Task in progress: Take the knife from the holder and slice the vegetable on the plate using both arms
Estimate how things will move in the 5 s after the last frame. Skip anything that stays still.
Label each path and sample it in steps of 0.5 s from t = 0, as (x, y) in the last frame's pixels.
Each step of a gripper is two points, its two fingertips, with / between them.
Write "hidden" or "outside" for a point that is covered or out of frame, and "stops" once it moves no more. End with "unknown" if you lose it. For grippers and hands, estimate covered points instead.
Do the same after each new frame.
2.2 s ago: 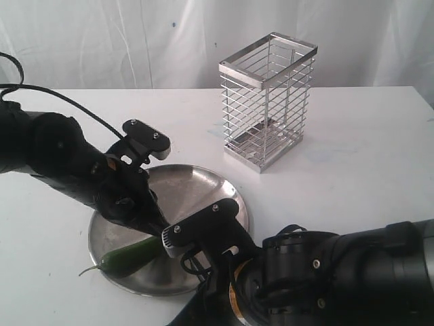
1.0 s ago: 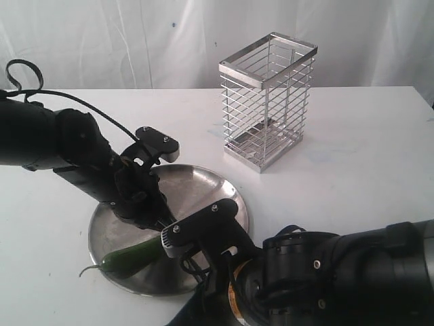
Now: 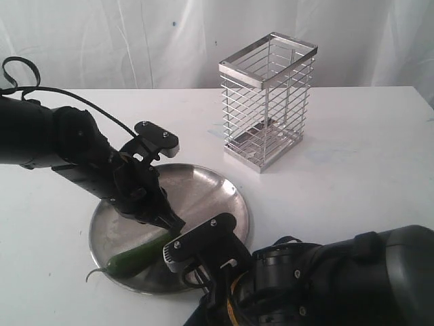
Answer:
round steel plate: (170, 228) (170, 228) (170, 228) (171, 230) (174, 234) (167, 237) (165, 240) (159, 243) (154, 243) (152, 243) (150, 243)
green cucumber: (142, 255) (142, 255) (142, 254) (147, 255) (160, 255) (149, 263) (146, 270) (132, 274) (126, 274) (124, 274) (122, 274)
black knife: (209, 291) (209, 291) (209, 291) (212, 292) (218, 283) (202, 285) (210, 297) (199, 289) hidden (190, 288) (188, 288)
robot's left gripper: (171, 217)/(173, 219) (172, 214)/(173, 215) (171, 230)/(173, 231) (170, 219)/(172, 220) (164, 239)/(167, 241) (161, 239)/(178, 249) (161, 239)/(179, 249) (162, 238)/(179, 248) (161, 234)/(178, 244) (110, 230)/(120, 250) (110, 255)/(121, 296)
robot's right gripper: (212, 316)/(224, 308) (212, 316)/(224, 308) (210, 317)/(222, 310) (215, 318)/(227, 310) (233, 316)/(244, 308) outside/(243, 320) outside outside outside outside outside

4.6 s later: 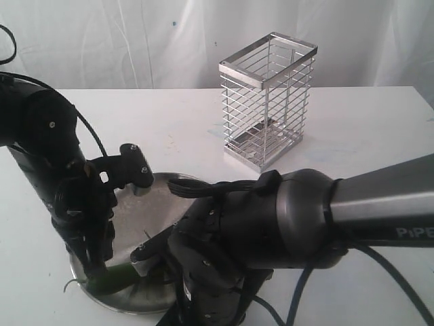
round steel plate: (152, 243) (150, 242) (146, 246) (144, 242) (142, 238) (142, 238) (142, 238) (141, 240) (139, 242) stops
green cucumber: (124, 274) (121, 274) (119, 283) (119, 274) (118, 266) (120, 268) (119, 268) (113, 271) (108, 275) stops
black knife: (190, 288) (188, 288) hidden hidden (189, 277) (190, 272) (189, 268) (188, 267) (187, 266) (184, 268) (183, 276)
robot's left gripper: (102, 239)/(112, 261) (110, 257)/(122, 298) (123, 271)/(136, 291) (130, 264)/(146, 280) (118, 253)/(137, 264) (123, 256)/(143, 265) (123, 253)/(143, 263) (112, 254)/(132, 265) (103, 251)/(135, 269) (87, 230)/(119, 251) (47, 206)/(85, 221)
robot's right gripper: outside outside outside (200, 313)/(210, 303) (203, 312)/(213, 302) (205, 303)/(215, 293) (205, 302)/(215, 292) (200, 289)/(210, 279) (200, 296)/(210, 286) (193, 302)/(203, 292) (199, 312)/(210, 302)

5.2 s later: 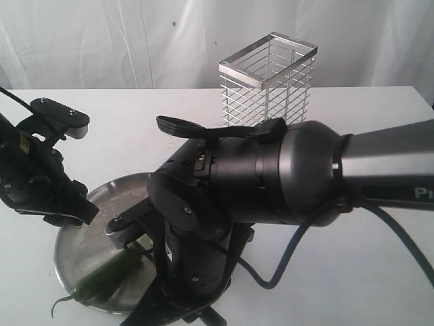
black knife: (182, 281) (179, 285) (176, 288) (174, 289) (174, 289) (174, 289) hidden hidden hidden hidden hidden
robot's left gripper: (51, 204)/(89, 218) (53, 204)/(91, 217) (54, 204)/(92, 217) (56, 204)/(94, 216) (79, 205)/(98, 209) (117, 221)/(119, 222) (121, 229)/(123, 229) (120, 222)/(122, 222) (121, 220)/(123, 221) (121, 218)/(123, 219) (128, 227)/(130, 228)
robot's right gripper: (189, 315)/(200, 304) (178, 321)/(190, 311) (177, 324)/(189, 314) (180, 322)/(191, 312) (178, 322)/(189, 312) (177, 322)/(189, 312) outside/(192, 319) outside outside outside/(182, 325) outside/(177, 321)

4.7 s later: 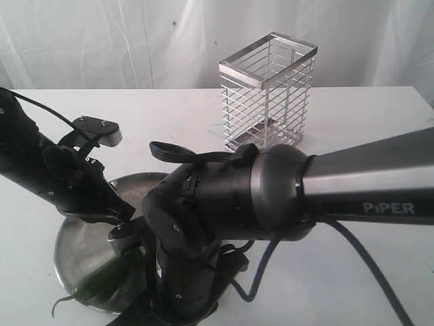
round steel plate: (138, 243) (138, 243) (138, 243) (139, 243) (140, 245) (140, 247) (140, 249) (141, 251) (140, 252) stops
green cucumber: (107, 276) (106, 276) (106, 276) (105, 276) (104, 276) (104, 280) (105, 284) (107, 291) (104, 291) (103, 290) (100, 291)
robot's left gripper: (125, 221)/(127, 221) (131, 227)/(133, 227) (132, 230)/(134, 231) (133, 240)/(135, 241) (134, 243)/(136, 244) (109, 235)/(111, 237) (100, 257)/(121, 272) (105, 279)/(126, 293) (107, 277)/(130, 289) (111, 257)/(134, 268) (94, 231)/(119, 244)
robot's right gripper: outside/(183, 325) outside/(177, 321) outside/(177, 321) outside outside outside outside outside outside outside outside

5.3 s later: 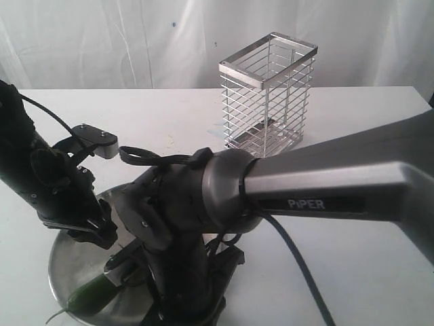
black knife: (171, 293) (165, 293) (163, 293) hidden hidden hidden (195, 278) (197, 264) (180, 242) (166, 218) (171, 236)
robot's left gripper: (93, 231)/(119, 244) (96, 224)/(122, 235) (106, 236)/(117, 241) (116, 236)/(118, 237) (121, 254)/(123, 255) (119, 240)/(121, 241) (119, 242)/(121, 243) (117, 227)/(119, 228) (115, 223)/(117, 224) (117, 226)/(119, 227) (117, 226)/(119, 227)
robot's right gripper: outside outside outside outside outside outside/(224, 325) (226, 313)/(234, 301) (220, 296)/(229, 285) (183, 274)/(194, 268) (164, 259)/(175, 256) (149, 255)/(179, 247)

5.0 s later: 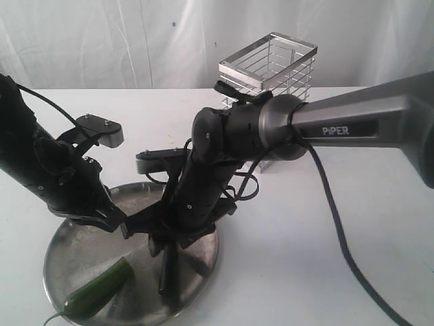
robot's left gripper: (117, 226)/(119, 227) (102, 203)/(104, 203) (66, 180)/(69, 181) (65, 180)/(68, 181) (65, 180)/(68, 181) (65, 180)/(68, 181) (65, 180)/(68, 181) (65, 180)/(68, 181) outside outside outside
robot's right gripper: (149, 255)/(179, 247) (174, 231)/(182, 228) (215, 161)/(215, 161) (290, 109)/(290, 109) (402, 229)/(402, 229) (417, 258)/(417, 258) (419, 260)/(419, 260) stops

